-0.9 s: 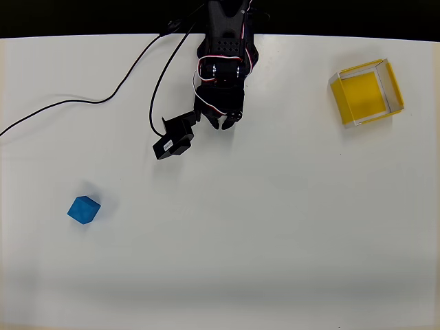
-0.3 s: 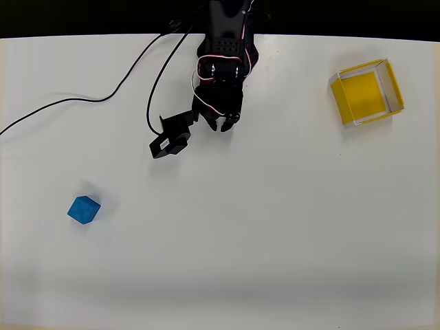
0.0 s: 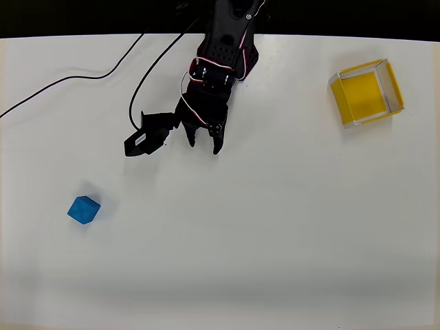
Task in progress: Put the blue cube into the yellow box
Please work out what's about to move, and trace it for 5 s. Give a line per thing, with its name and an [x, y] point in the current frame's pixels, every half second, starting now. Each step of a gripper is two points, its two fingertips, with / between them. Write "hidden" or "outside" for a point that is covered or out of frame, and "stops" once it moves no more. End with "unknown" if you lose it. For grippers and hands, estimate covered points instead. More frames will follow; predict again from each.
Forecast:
blue cube: [84, 210] [84, 210] [84, 210] [84, 210] [83, 209] [80, 209] [80, 208] [80, 208] [73, 204] [73, 204] [149, 214]
gripper: [194, 147]/[211, 153] [142, 155]/[170, 179] [101, 157]/[125, 189] [82, 173]/[105, 205] [64, 188]/[88, 219] [56, 199]/[79, 229] [64, 204]/[87, 231] [67, 203]/[84, 221] [62, 202]/[76, 215] [63, 201]/[76, 214] [95, 241]/[113, 251]

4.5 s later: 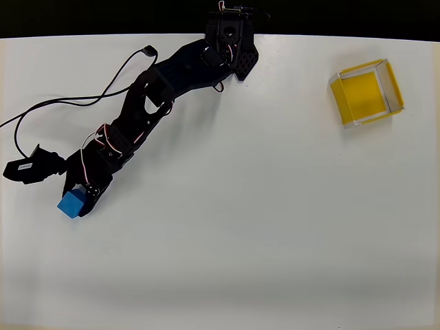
blue cube: [73, 204] [149, 214] [226, 224] [299, 207] [367, 149] [392, 104] [386, 93] [379, 92] [369, 96] stops
gripper: [63, 201]/[76, 214] [95, 241]/[113, 251] [199, 260]/[222, 262] [300, 230]/[322, 221] [376, 167]/[390, 150] [402, 114]/[410, 95] [388, 106]/[396, 88] [379, 103]/[387, 86] [375, 104]/[386, 81] [387, 119]/[394, 104] [316, 205]/[318, 203]

